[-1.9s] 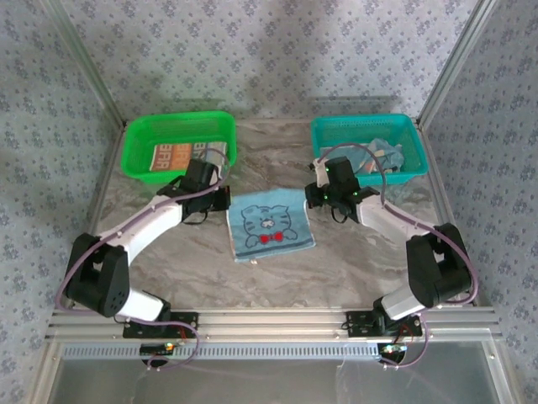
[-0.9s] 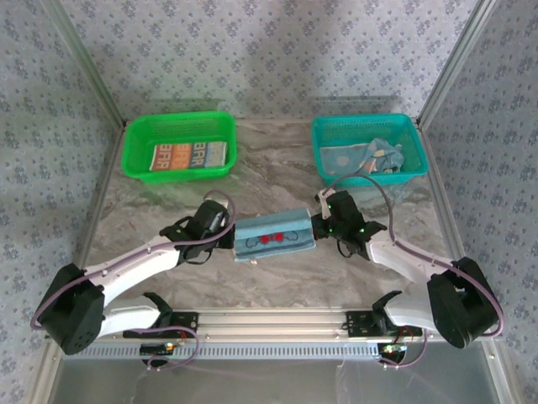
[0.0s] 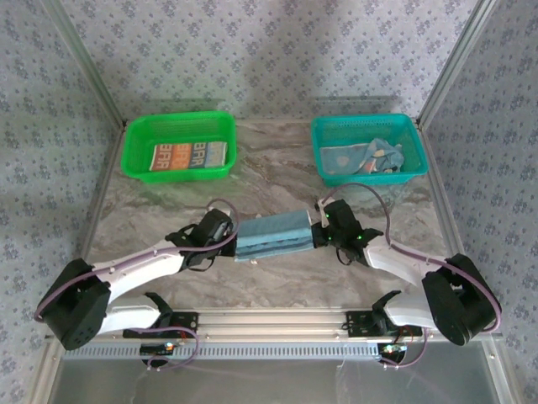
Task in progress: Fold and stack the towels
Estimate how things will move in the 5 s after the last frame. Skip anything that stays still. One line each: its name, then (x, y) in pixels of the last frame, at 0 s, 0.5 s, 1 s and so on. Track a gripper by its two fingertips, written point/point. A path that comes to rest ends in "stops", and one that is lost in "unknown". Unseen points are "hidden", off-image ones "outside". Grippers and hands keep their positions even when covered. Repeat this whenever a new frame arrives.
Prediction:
blue cat towel: (274, 236) (273, 236) (273, 237) (272, 239) (272, 240) (272, 240) (272, 240) (269, 238) (265, 235) (233, 209) (210, 179)
robot's left gripper: (232, 241)/(232, 241) (223, 240)/(238, 240) (235, 241)/(242, 240) (234, 257)/(241, 256) (224, 248)/(237, 244) (231, 249)/(243, 244) (228, 252)/(241, 248) (238, 250)/(238, 250) (231, 232)/(231, 232) (216, 193)/(216, 193) (204, 151)/(204, 151)
robot's right gripper: (315, 228)/(315, 228) (309, 227)/(320, 225) (305, 229)/(312, 228) (308, 240)/(316, 239) (304, 235)/(314, 233) (305, 233)/(315, 231) (307, 228)/(316, 227) (307, 228)/(316, 227) (304, 216)/(327, 215) (300, 194)/(328, 194) (301, 189)/(329, 189)

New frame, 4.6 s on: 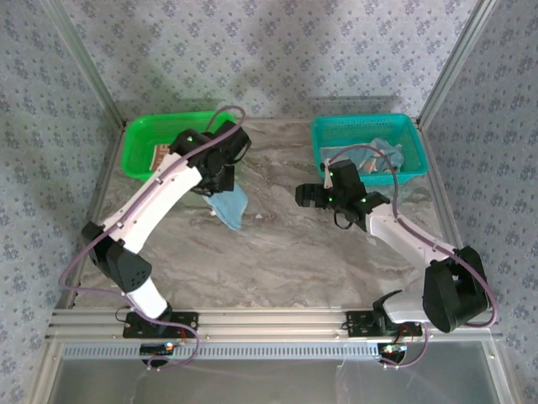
blue cat towel: (226, 204) (206, 173) (185, 143) (199, 139) (211, 138) (222, 137) (222, 138) (214, 138) (191, 149) (189, 151) (188, 153)
robot's left gripper: (213, 186)/(213, 186) (201, 142)/(201, 142) (172, 115)/(172, 115) (182, 115)/(182, 115) (210, 115)/(210, 115) (219, 111)/(219, 111) (215, 113)/(215, 113) (203, 115)/(203, 115) (153, 140)/(166, 141) (134, 142)/(163, 138) (170, 147)/(199, 140)
robot's right gripper: (300, 193)/(328, 192) (301, 189)/(329, 189) (300, 194)/(328, 193) (301, 194)/(330, 194) (302, 198)/(331, 197) (302, 199)/(331, 198) (302, 199)/(331, 198) (301, 201)/(330, 200) (295, 198)/(323, 196) (294, 197)/(322, 195) (313, 175)/(343, 178)

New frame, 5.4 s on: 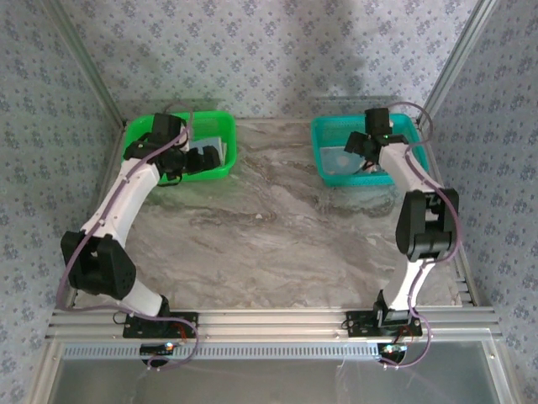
polka dot towel: (363, 157) (364, 157) (364, 156) (348, 133) (299, 170) (270, 213) (267, 222) (267, 222) (266, 223) (256, 228) (256, 228)
robot's left gripper: (186, 170)/(214, 161) (175, 168)/(205, 159) (170, 168)/(201, 159) (172, 170)/(202, 161) (170, 174)/(200, 165) (176, 203)/(201, 194) (214, 237)/(228, 233) (227, 246)/(234, 244) (229, 245)/(229, 245) (208, 249)/(208, 249) (210, 251)/(210, 251)
robot's right gripper: (354, 146)/(378, 155) (362, 158)/(381, 166) (369, 160)/(370, 160) (363, 108)/(364, 108) (303, 144)/(303, 144) (265, 206)/(271, 204) (267, 196)/(283, 193) (282, 204)/(299, 201) (287, 210)/(304, 207) (286, 250)/(297, 247) (281, 257)/(289, 255)

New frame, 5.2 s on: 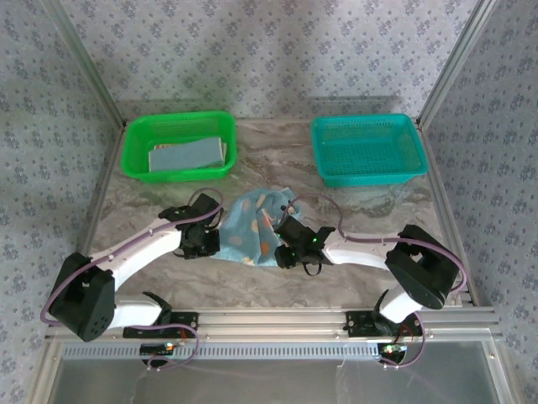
polka dot towel: (256, 228) (256, 226) (264, 186) (263, 144) (264, 136) (267, 152) (269, 171) (270, 192) (271, 208) (271, 216) (271, 225)
robot's left gripper: (210, 251)/(210, 251) (213, 243)/(213, 243) (215, 159)/(215, 159) (220, 89)/(220, 89) (215, 77)/(215, 77) (215, 108)/(215, 108) (206, 154)/(206, 154) (218, 155)/(218, 155) (229, 156)/(229, 156) (229, 192)/(229, 192) (229, 222)/(229, 222)
robot's right gripper: (281, 258)/(289, 256) (289, 249)/(289, 249) (300, 156)/(300, 156) (307, 88)/(307, 88) (317, 72)/(318, 72) (316, 91)/(316, 91) (316, 147)/(316, 147) (319, 140)/(319, 140) (314, 143)/(314, 143) (314, 180)/(314, 181) (313, 213)/(313, 213)

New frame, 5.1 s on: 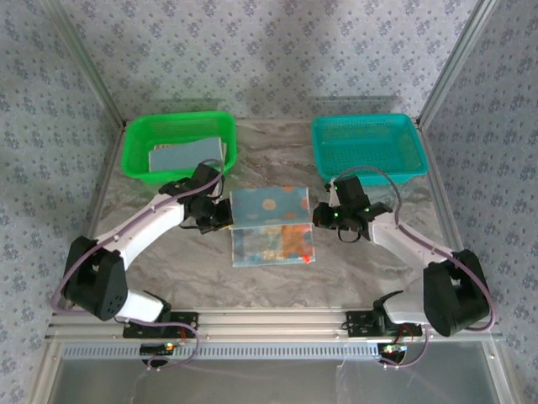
polka dot towel: (272, 226) (272, 228) (272, 229) (272, 231) (272, 232) (272, 233) (272, 234) (272, 235) (272, 236) stops
robot's left gripper: (230, 224)/(230, 224) (231, 227)/(231, 227) (233, 247)/(233, 247) (231, 252)/(231, 252) (230, 245)/(230, 245) (230, 256)/(230, 256) (232, 263)/(232, 263) (232, 254)/(232, 254) (230, 255)/(230, 255) (230, 266)/(230, 266) (225, 272)/(236, 269)
robot's right gripper: (315, 217)/(315, 217) (316, 222)/(316, 222) (316, 239)/(316, 239) (314, 244)/(315, 244) (315, 241)/(315, 241) (313, 245)/(313, 245) (313, 255)/(314, 255) (314, 251)/(314, 251) (316, 250)/(316, 250) (314, 261)/(314, 261) (309, 266)/(319, 266)

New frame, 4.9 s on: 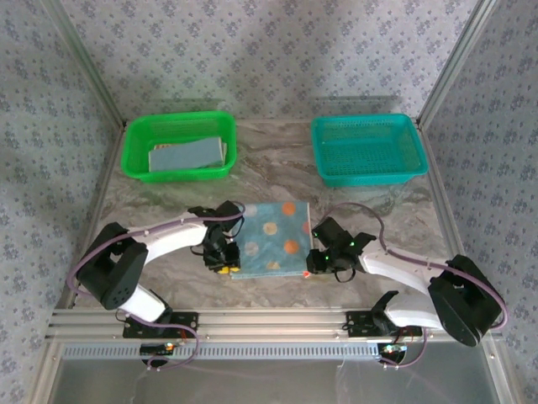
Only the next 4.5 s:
polka dot towel: (272, 240) (272, 240) (272, 240) (265, 250) stops
robot's left gripper: (229, 271)/(235, 270) (221, 249)/(235, 246) (242, 235)/(245, 234) (231, 253)/(234, 253) (232, 228)/(235, 227) (229, 224)/(230, 223) (225, 227)/(227, 226) (221, 218)/(226, 216) (218, 222)/(225, 219) (219, 223)/(225, 220)
robot's right gripper: (311, 266)/(316, 266) (309, 249)/(319, 248) (295, 235)/(300, 235) (290, 254)/(295, 253) (291, 228)/(296, 228) (292, 215)/(296, 215) (293, 213)/(298, 213) (294, 206)/(301, 206) stops

